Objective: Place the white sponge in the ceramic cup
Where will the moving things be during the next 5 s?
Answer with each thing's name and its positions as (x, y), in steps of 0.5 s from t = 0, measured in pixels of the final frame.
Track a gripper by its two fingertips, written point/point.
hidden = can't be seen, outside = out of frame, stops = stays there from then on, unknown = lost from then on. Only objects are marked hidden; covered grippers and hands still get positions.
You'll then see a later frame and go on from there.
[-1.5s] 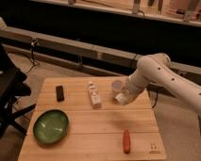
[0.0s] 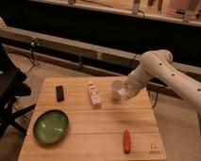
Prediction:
white sponge: (124, 94) (121, 91) (120, 90) (120, 89) (119, 88) (118, 87) (117, 86) stops
robot's right gripper: (126, 94)/(125, 92) (124, 90)/(123, 88) (120, 87)/(119, 85) (116, 83)/(115, 82) (116, 84)/(112, 79) (117, 85)/(113, 79) (119, 85)/(116, 81) (120, 87)/(113, 78) (119, 85)/(115, 80) stops

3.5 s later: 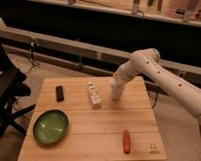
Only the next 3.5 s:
robot's right gripper: (120, 87)/(113, 78) (119, 85)/(115, 80) (119, 85)/(116, 80) (120, 85)/(116, 81) (120, 85)/(117, 81) (120, 86)/(117, 81) (121, 86)/(118, 81) (121, 90)/(113, 77)

